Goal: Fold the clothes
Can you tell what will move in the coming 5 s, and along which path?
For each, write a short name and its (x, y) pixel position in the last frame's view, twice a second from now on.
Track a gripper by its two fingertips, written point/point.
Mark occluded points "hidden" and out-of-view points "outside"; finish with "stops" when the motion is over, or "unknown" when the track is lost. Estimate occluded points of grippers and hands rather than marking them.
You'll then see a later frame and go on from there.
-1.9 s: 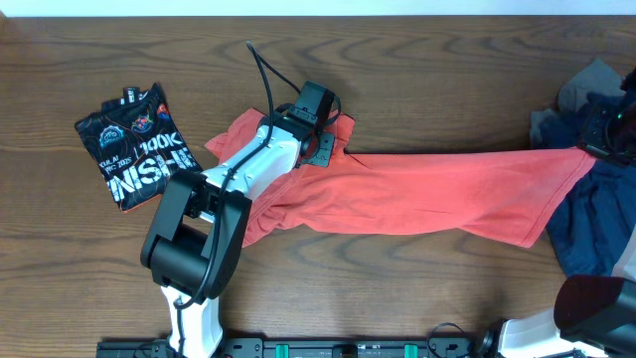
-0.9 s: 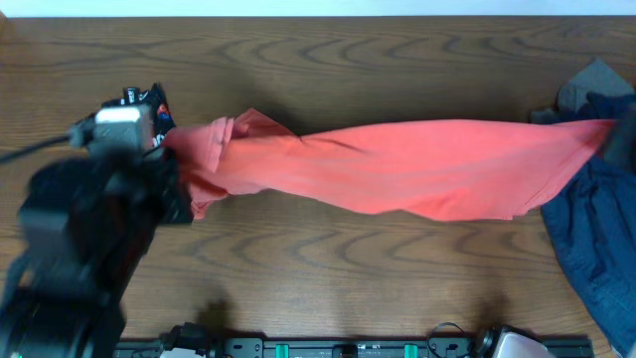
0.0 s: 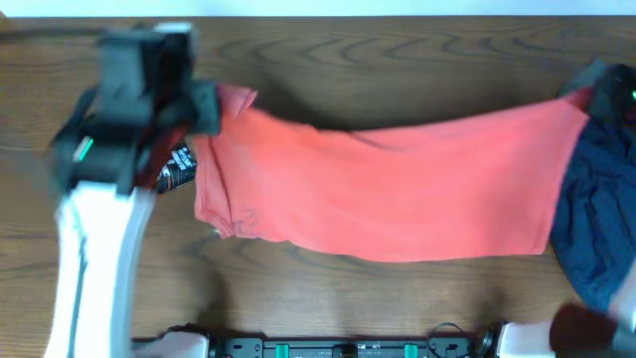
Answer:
red T-shirt: (388, 184) (368, 94) (324, 44) (356, 107) (363, 142) (364, 149) (373, 163) (370, 154) (370, 157) (363, 134) (344, 173)
robot's left gripper: (202, 87)/(203, 87) outside outside (210, 163)/(211, 162) (224, 254)/(225, 253) (221, 249)/(222, 249) (209, 249)/(210, 249) (203, 167)/(204, 167) (225, 166)/(226, 166) (207, 145)/(208, 145) (101, 170)/(103, 170)
robot's right gripper: (591, 89)/(591, 89) outside outside (543, 153)/(543, 153) (531, 227)/(531, 227) (543, 223)/(543, 223) (573, 227)/(573, 227) (569, 191)/(569, 191) (546, 171)/(546, 171) (596, 125)/(596, 125) outside

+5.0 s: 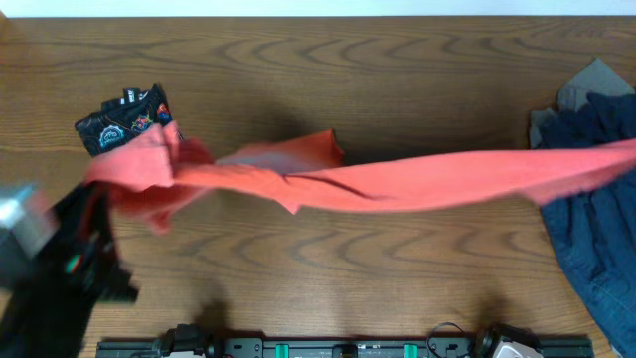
red T-shirt: (343, 175) (391, 232) (363, 131) (349, 29) (344, 101) (345, 142) (344, 155) (342, 157) (340, 152) stops
robot's left gripper: (92, 173)/(94, 173) (131, 110)/(133, 110) (188, 22)/(189, 22) outside (179, 109)/(180, 109) (207, 225)/(208, 224) (196, 257)/(197, 257) (185, 224)/(186, 223) (193, 157)/(194, 157) (196, 135)/(197, 134) (183, 177)/(218, 165)
robot's right gripper: outside outside (547, 2)/(547, 2) outside (552, 129)/(552, 129) (524, 210)/(524, 210) (545, 224)/(545, 224) (554, 206)/(554, 206) (536, 162)/(536, 162) (513, 153)/(513, 153) (507, 167)/(519, 172)

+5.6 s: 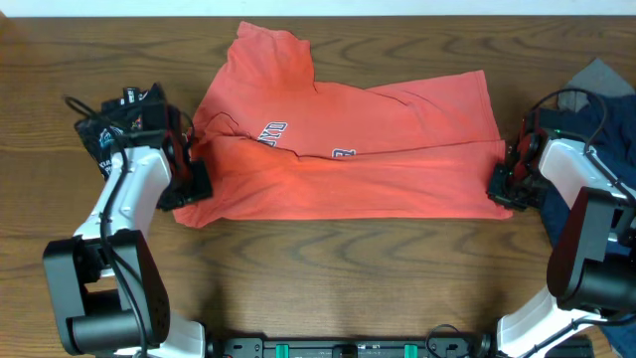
red T-shirt: (340, 148) (345, 152) (350, 155) (352, 156) (352, 156) (352, 156) (352, 156) (352, 156) (345, 165) (338, 172) (335, 175)
folded black printed shirt: (139, 149) (139, 149) (139, 149) (139, 149) (137, 149) (119, 148) stops
robot's left gripper: (184, 204)/(205, 198) (197, 211)/(198, 211) (178, 221)/(178, 221) (166, 163)/(189, 153) (170, 174)/(189, 165) (144, 183)/(176, 162) (194, 197)/(231, 182) (216, 211)/(218, 210) (211, 225)/(212, 224) (193, 238)/(194, 237) (166, 241)/(203, 215)
robot's right gripper: (502, 204)/(504, 204) (511, 207)/(511, 207) (521, 213)/(521, 213) (521, 213)/(521, 213) (521, 213)/(521, 213) (521, 213)/(521, 213) (521, 213)/(521, 213) (520, 213)/(521, 213) (520, 214)/(520, 214) (504, 221)/(506, 221) (494, 198)/(526, 211)

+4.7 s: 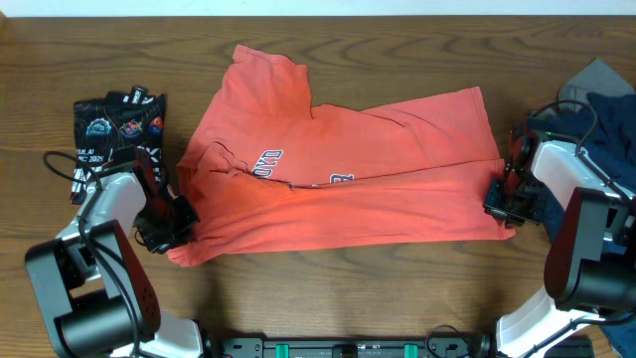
red T-shirt: (335, 175) (335, 175) (335, 175) (335, 175) (335, 176) (336, 177) (336, 178) (336, 178) (337, 180) (340, 189) (340, 207)
robot's left gripper: (191, 241)/(192, 241) (162, 189)/(203, 167) (193, 86)/(234, 75) (214, 86)/(250, 79) (243, 91)/(244, 91) (241, 103)/(243, 102) (242, 109)/(243, 108) (242, 109)/(243, 109) (240, 111)/(241, 111) (221, 134)/(222, 134) (204, 184)/(205, 184)
robot's right gripper: (502, 224)/(504, 224) (498, 171)/(533, 184) (488, 175)/(522, 189) (477, 168)/(511, 180) (460, 126)/(492, 132) (458, 91)/(488, 96) (454, 95)/(489, 102) (471, 100)/(471, 100) (484, 107)/(484, 107) (503, 128)/(503, 128) (528, 172)/(528, 172)

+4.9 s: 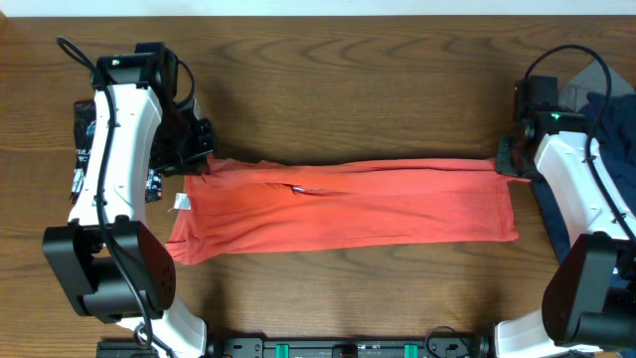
red T-shirt: (340, 206) (340, 211) (340, 213) (340, 213) (339, 213) (338, 213) (327, 213) (312, 212) (298, 212) stops
robot's left gripper: (206, 175)/(207, 174) (206, 221)/(207, 221) (190, 233)/(210, 228) (218, 204)/(241, 198) (227, 195)/(250, 190) (225, 192)/(248, 187) (216, 195)/(240, 189) (213, 195)/(239, 188) (212, 195)/(239, 188) (212, 194)/(239, 187) (197, 198)/(240, 189)
robot's right gripper: (526, 168)/(526, 168) (527, 180)/(527, 180) (520, 193)/(530, 194) (499, 195)/(532, 199) (501, 214)/(537, 223) (498, 219)/(505, 220) (509, 191)/(509, 191) (429, 182)/(429, 182) (360, 212)/(360, 212) (328, 217)/(338, 212) (338, 192)/(377, 178)

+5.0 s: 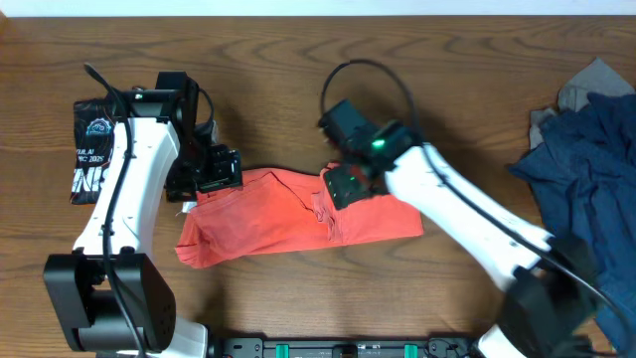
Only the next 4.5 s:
red T-shirt: (296, 211) (296, 211) (301, 210) (281, 207) (269, 203) (298, 205) (304, 207) (309, 208) (313, 207) (314, 204)
robot's left gripper: (197, 198)/(240, 189) (186, 220)/(231, 210) (215, 218)/(224, 216) (191, 199)/(192, 199) (203, 187)/(205, 186) (301, 188)/(303, 188) (324, 199)/(326, 199) (308, 194)/(310, 194) (328, 188)/(349, 187) (300, 165)/(344, 159)
robot's right gripper: (338, 192)/(377, 178) (377, 181)/(428, 172) (378, 182)/(429, 173) (423, 167)/(477, 167) (467, 165)/(522, 173) (466, 167)/(521, 175) (463, 168)/(517, 176) (461, 168)/(516, 175) (459, 168)/(514, 175) (426, 169)/(471, 168)

